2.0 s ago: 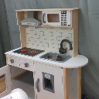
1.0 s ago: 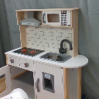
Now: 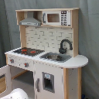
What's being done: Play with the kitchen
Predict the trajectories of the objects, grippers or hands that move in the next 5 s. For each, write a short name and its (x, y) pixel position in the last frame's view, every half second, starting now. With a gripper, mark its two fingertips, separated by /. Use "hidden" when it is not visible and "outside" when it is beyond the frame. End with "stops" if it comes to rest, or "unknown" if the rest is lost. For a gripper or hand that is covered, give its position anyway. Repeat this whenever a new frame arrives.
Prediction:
white oven door with window: (1, 85) (1, 85) (1, 86) (2, 86) (3, 87) (6, 87) (11, 87) (15, 87) (18, 86) (20, 85) (22, 84)
white robot gripper: outside outside outside outside outside (3, 80)/(6, 92) (8, 79)/(10, 90) (13, 78)/(15, 89) (16, 77)/(19, 88) (19, 75)/(21, 86) (20, 73)/(22, 85)

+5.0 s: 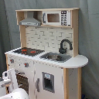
white robot gripper: (20, 73)/(22, 85) (15, 71)/(18, 82) (11, 68)/(15, 79) (8, 66)/(13, 76) (5, 63)/(11, 72) (3, 63)/(9, 71) (1, 63)/(7, 70) (1, 65)/(7, 70) (3, 67)/(10, 72) (6, 68)/(13, 72) (11, 68)/(18, 72)

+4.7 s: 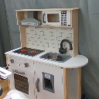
white robot gripper: (7, 68)/(15, 72) (12, 68)/(20, 71) (15, 66)/(23, 70) (17, 64)/(25, 67) (19, 62)/(27, 65) (20, 63)/(28, 65) (21, 63)/(28, 65) (22, 64)/(29, 65) (24, 64)/(28, 65) (24, 63)/(28, 65) (25, 63)/(28, 65)

